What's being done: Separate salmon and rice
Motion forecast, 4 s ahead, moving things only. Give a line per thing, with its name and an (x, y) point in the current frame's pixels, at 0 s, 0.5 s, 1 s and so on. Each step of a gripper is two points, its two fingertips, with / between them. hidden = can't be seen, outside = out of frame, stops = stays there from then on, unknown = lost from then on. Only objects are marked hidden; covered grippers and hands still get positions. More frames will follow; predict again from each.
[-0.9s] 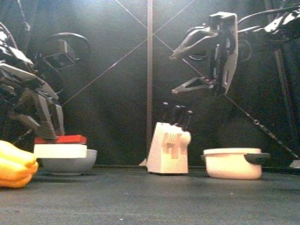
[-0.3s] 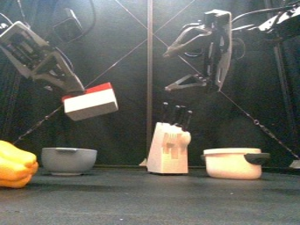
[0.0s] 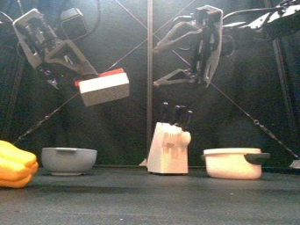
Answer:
red toy salmon slice: (101, 82) (114, 55) (115, 57) (117, 58) (118, 60) (120, 61) (122, 62) (123, 63) (121, 64)
white toy rice block: (104, 89) (119, 60) (120, 61) (122, 62) (124, 64) (127, 65) (128, 66) (133, 66) (144, 66)
left gripper: (96, 76)/(94, 84) (109, 48)/(105, 60) (113, 49)/(107, 62) (114, 50)/(109, 63) (115, 51)/(110, 64) (117, 52)/(112, 65) (120, 53)/(114, 66) (120, 55)/(114, 67) (117, 58)/(112, 69)
right gripper: (153, 51)/(153, 85) (141, 46)/(139, 77) (136, 42)/(134, 74) (135, 42)/(133, 75) (133, 41)/(132, 76) (133, 48)/(133, 75) (133, 54)/(135, 73) (138, 53)/(139, 72) (149, 51)/(149, 71)

